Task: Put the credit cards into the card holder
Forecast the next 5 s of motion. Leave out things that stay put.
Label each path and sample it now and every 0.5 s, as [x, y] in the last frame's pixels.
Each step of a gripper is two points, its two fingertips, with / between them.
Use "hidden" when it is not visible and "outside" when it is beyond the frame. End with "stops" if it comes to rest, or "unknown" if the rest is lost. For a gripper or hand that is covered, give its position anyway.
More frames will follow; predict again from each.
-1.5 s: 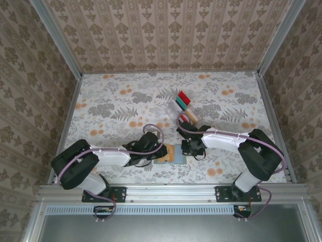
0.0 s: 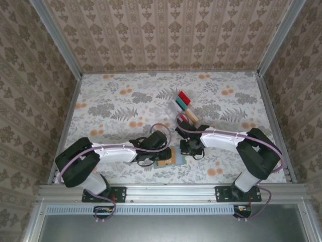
robot's left gripper: [165, 155]/[169, 155] [163, 155]/[168, 155] [165, 156]/[168, 156] [170, 155]/[174, 155] [166, 154]/[172, 154] [167, 155]/[172, 155] [169, 156]/[174, 155] [166, 155]/[172, 155] [161, 147]/[170, 147] [149, 142]/[161, 140] [148, 141]/[161, 137]
robot's right gripper: [185, 153]/[187, 153] [185, 153]/[187, 153] [185, 153]/[187, 153] [185, 153]/[187, 153] [185, 153]/[187, 153] [185, 153]/[187, 153] [185, 153]/[187, 153] [185, 153]/[187, 154] [181, 148]/[187, 148] [189, 123]/[195, 123] [185, 120]/[190, 118]

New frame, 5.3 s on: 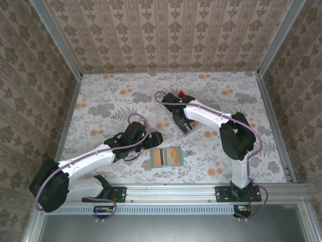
red credit card: [186, 121] hidden hidden hidden [187, 121] [180, 125] [169, 130] [165, 129] [164, 128] [165, 129] [175, 137]
robot's left gripper: [147, 142]/[160, 138] [146, 144]/[160, 139] [146, 144]/[160, 139] [146, 144]/[159, 140] [146, 144]/[159, 140] [149, 138]/[160, 132] [157, 131]/[164, 126] [160, 129]/[163, 126] [160, 129]/[163, 126] [161, 129]/[163, 127] [157, 134]/[162, 130]
robot's right gripper: [185, 121]/[190, 118] [187, 120]/[190, 117] [188, 119]/[191, 116] [188, 117]/[189, 116] [187, 118]/[187, 118] [184, 125]/[184, 125] [172, 130]/[172, 130] [169, 129]/[169, 129] [167, 128]/[168, 129] [167, 129]/[168, 129] [175, 134]/[176, 134]

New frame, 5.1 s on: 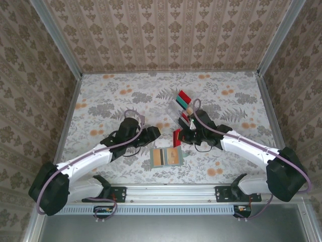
orange credit card: [173, 156] [172, 155] [171, 155] [170, 154] [169, 154] [168, 154] [168, 154] [167, 154] [167, 154] [165, 154] hidden
red credit card: [177, 138] [179, 146] [181, 153] [178, 151] [176, 150] [174, 149] [174, 150] [173, 149] [173, 149] [170, 150] [169, 151]
robot's left gripper: [154, 136]/[160, 133] [146, 154]/[154, 150] [147, 158]/[155, 155] [149, 158]/[156, 155] [151, 156]/[158, 154] [151, 155]/[158, 153] [150, 154]/[158, 152] stops
robot's right gripper: [178, 138]/[178, 138] [184, 154]/[184, 154] [182, 153]/[182, 153] [180, 152]/[180, 152] [175, 149]/[176, 149] [174, 150]/[174, 150] [173, 150]/[174, 150] [173, 149]/[173, 150] [173, 149]/[173, 149] [171, 150]/[171, 150] [176, 150]/[176, 150]

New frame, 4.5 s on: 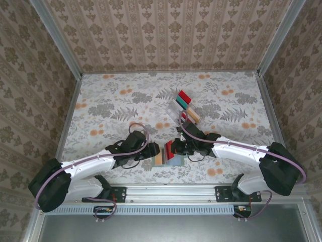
red credit card: [170, 150] [169, 151] [169, 151] [168, 152] [165, 153] [162, 154] [160, 155] [160, 156] stops
robot's right gripper: [171, 150]/[171, 150] [176, 150]/[176, 150] [176, 149]/[176, 149] [171, 153]/[171, 153] [167, 153]/[167, 153] [164, 154]/[164, 154] [161, 156]/[164, 156] [164, 158]/[167, 158] [162, 158]/[165, 159] stops

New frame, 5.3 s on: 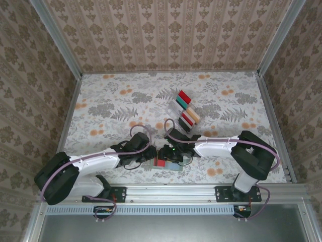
robot's left gripper: [151, 154]/[155, 153] [151, 154]/[155, 153] [150, 155]/[154, 153] [150, 155]/[155, 153] [150, 155]/[154, 153] [148, 155]/[154, 152] [145, 152]/[153, 149] [145, 145]/[154, 142] stops
robot's right gripper: [160, 159]/[166, 160] [160, 159]/[166, 160] [159, 159]/[165, 161] [161, 158]/[167, 159] [159, 159]/[164, 160] [163, 148]/[171, 148] [180, 127]/[187, 126] [183, 123]/[188, 121] [185, 124]/[189, 120] [187, 121]/[189, 119] [187, 121]/[189, 119]

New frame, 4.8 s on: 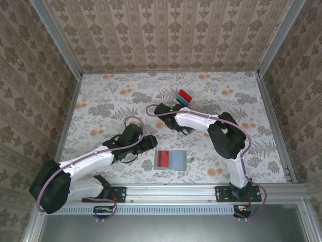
black credit card: hidden hidden hidden hidden hidden hidden hidden [180, 123] [183, 124] [184, 127] [175, 132]
robot's left gripper: [146, 146]/[155, 142] [147, 146]/[156, 142] [147, 147]/[156, 143] [147, 147]/[156, 143] [147, 147]/[156, 143] [147, 147]/[156, 143] [147, 147]/[156, 143] [147, 147]/[156, 143] [148, 146]/[157, 142] [155, 137]/[163, 132] [167, 132]/[171, 128]
robot's right gripper: [187, 121]/[189, 119] [187, 121]/[189, 118] [187, 121]/[190, 118] [188, 120]/[189, 118] [188, 119]/[190, 117] [188, 120]/[190, 118] [189, 120]/[189, 119] [188, 120]/[188, 120] [189, 119]/[189, 119] [187, 128]/[187, 128] [179, 131]/[179, 132]

